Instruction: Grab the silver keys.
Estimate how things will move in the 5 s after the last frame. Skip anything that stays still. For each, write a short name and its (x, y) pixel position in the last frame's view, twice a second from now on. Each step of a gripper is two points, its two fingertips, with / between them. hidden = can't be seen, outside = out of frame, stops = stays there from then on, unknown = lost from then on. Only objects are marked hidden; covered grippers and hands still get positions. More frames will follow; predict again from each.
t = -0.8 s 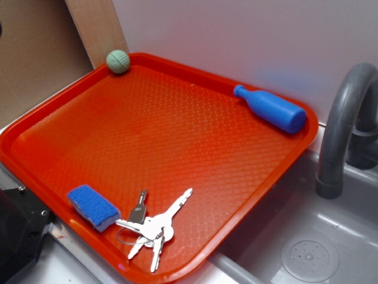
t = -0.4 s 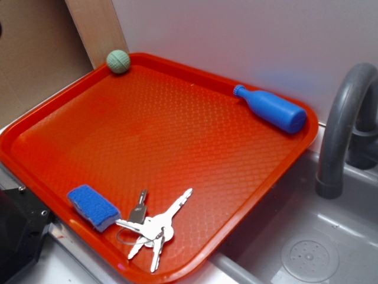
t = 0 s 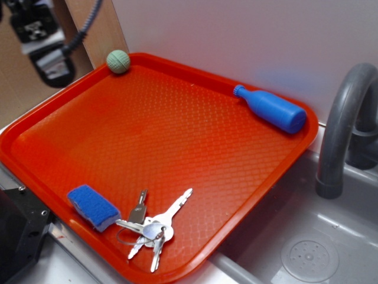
silver keys on a wire ring: (155, 227) (155, 227) (155, 227) (155, 227) (155, 227) (155, 227) (155, 227) (160, 224) (169, 218) (180, 214) (189, 213)
robot's right gripper: (63, 45)/(69, 73) (131, 107)/(111, 158) (129, 152)/(96, 213) (129, 154)/(96, 215) (127, 218)/(91, 275) (142, 221)/(106, 275) (150, 218)/(116, 272) (156, 208)/(125, 259) (158, 191)/(130, 240) (180, 194)/(148, 241) (188, 204)/(155, 243)

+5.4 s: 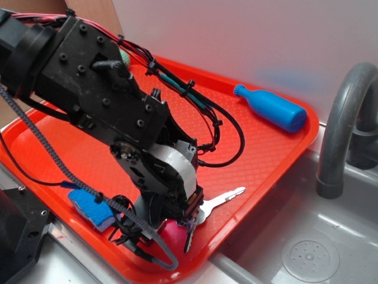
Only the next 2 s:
silver keys on a wire ring: (197, 212) (180, 210) (152, 179) (105, 119) (64, 91)
robot's right gripper: (181, 212)/(161, 238) (158, 189)/(148, 202) (145, 153)/(139, 167) (71, 75)/(71, 85) (31, 43)/(37, 49)

